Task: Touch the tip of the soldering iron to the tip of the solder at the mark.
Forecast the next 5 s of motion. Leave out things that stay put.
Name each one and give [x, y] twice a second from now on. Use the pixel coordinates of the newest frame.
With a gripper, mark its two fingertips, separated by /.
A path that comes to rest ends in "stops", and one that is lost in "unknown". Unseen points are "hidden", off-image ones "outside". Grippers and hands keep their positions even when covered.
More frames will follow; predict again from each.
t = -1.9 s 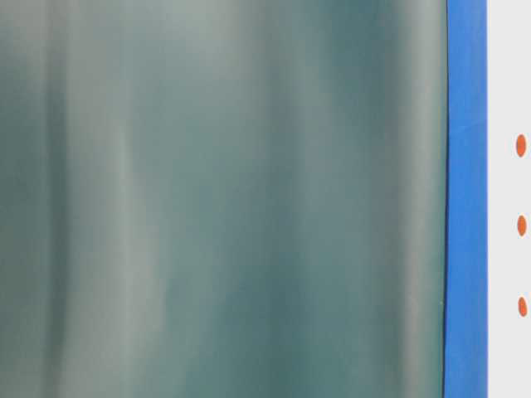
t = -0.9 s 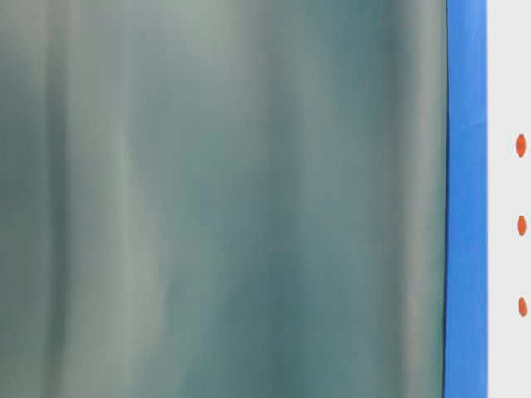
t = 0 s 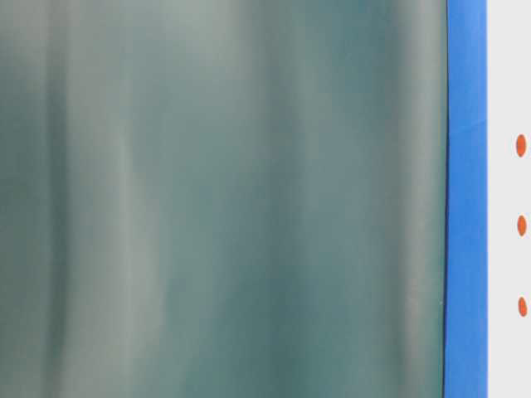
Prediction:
red-handled soldering iron: hidden hidden hidden hidden hidden [514, 14] [464, 73] [449, 78] [448, 78] [448, 78] [449, 84]
yellow solder wire: hidden hidden hidden hidden hidden hidden [465, 339] [452, 336] [472, 346] [499, 352] [517, 355]
left gripper: outside outside outside outside outside outside [458, 388]/[454, 381] [448, 368]/[445, 361] [462, 396]/[459, 388] [488, 396]/[486, 393] [508, 396]/[505, 395]
right gripper: outside outside outside outside outside outside [476, 2]/[470, 10] [462, 10]/[456, 20] [462, 10]/[456, 20] [463, 10]/[457, 20] [464, 20]/[458, 30]

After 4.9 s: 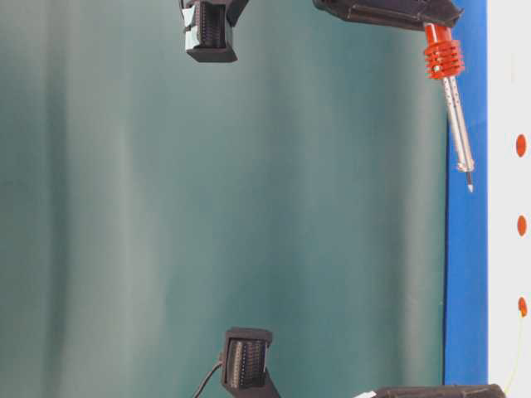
red-handled soldering iron: [448, 78] [451, 108] [455, 135] [464, 146] [474, 156] [478, 161] [478, 162] [478, 162] [477, 160] [469, 152] [461, 144]
yellow solder wire: [517, 355] [517, 355] [518, 355] [518, 355] [518, 355] [518, 355] [518, 355] [518, 355] [515, 356] [498, 361] [482, 365]
right gripper: [463, 10]/[457, 20] [468, 60]/[462, 69] [473, 102]/[468, 112] [484, 113]/[478, 123] [495, 124]/[489, 134] [499, 129]/[493, 138] [499, 129]/[493, 138] [499, 129]/[493, 138] [497, 127]/[491, 137] [490, 120]/[484, 130] [482, 113]/[476, 123]

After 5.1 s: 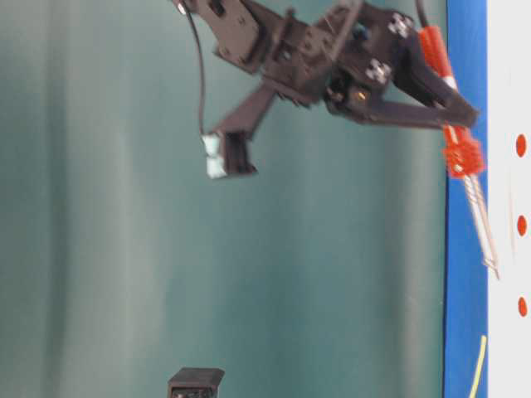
red-handled soldering iron: [460, 143] [452, 97] [450, 98] [459, 91] [457, 95] [467, 92] [485, 96] [487, 98] stops
yellow solder wire: [479, 366] [476, 364] [465, 340] [487, 323] [497, 317] [500, 317] stops
left gripper: outside outside [457, 381]/[455, 374] [493, 331]/[490, 324] [508, 316]/[504, 309] [512, 316]/[509, 308] stops
right gripper: [480, 111]/[475, 121] [468, 35]/[462, 45] [466, 36]/[460, 46] [475, 30]/[469, 40] [474, 32]/[468, 42] [484, 32]/[478, 42] [501, 39]/[495, 49] [504, 42]/[499, 52] stops

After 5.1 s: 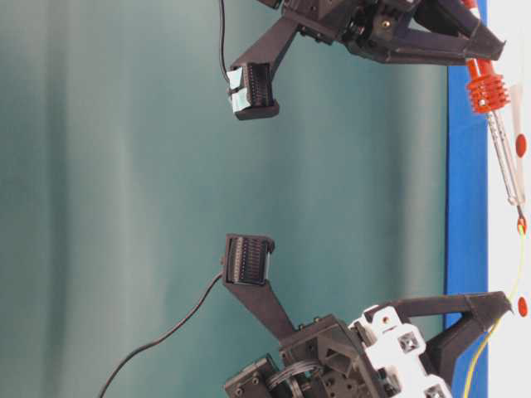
red-handled soldering iron: [488, 99] [489, 99] [489, 99] [489, 99] [467, 74] [458, 47] [465, 46] [468, 46] [470, 45] [484, 42] [497, 46]
yellow solder wire: [501, 315] [502, 316] [475, 317] [458, 326] [455, 328] [447, 317] [441, 298] [456, 285] [471, 273] [476, 269] [476, 269]
left gripper: [514, 313]/[510, 306] [514, 315]/[511, 307] [483, 318]/[480, 311] [460, 346]/[457, 338] [456, 352]/[453, 343] [451, 331]/[448, 323] [453, 291]/[450, 283] [477, 264]/[473, 256] [500, 237]/[497, 230] [509, 227]/[505, 220] [509, 227]/[505, 220]
right gripper: [505, 41]/[499, 51] [506, 41]/[500, 51] [506, 41]/[500, 51] [506, 41]/[500, 51] [492, 40]/[486, 50] outside outside outside outside outside outside

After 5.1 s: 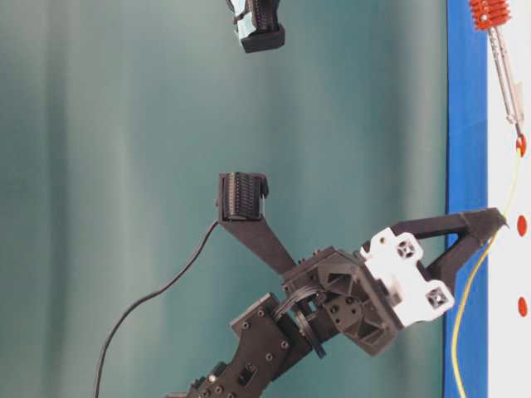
red-handled soldering iron: [499, 46] [499, 47] [499, 48] [499, 47] [498, 47] [490, 47] [482, 46] [463, 47] [407, 51] [399, 49] hidden
yellow solder wire: [476, 269] [476, 269] [476, 269] [476, 269] [473, 270] [458, 278] [442, 287] [431, 294] [433, 301] hidden hidden
left gripper: [509, 227]/[505, 220] [509, 228]/[506, 221] [510, 228]/[507, 221] [510, 228]/[507, 221] [505, 232]/[502, 224] [483, 249]/[479, 242] [461, 267]/[456, 259] [443, 286]/[438, 277] [441, 309]/[436, 301] outside outside

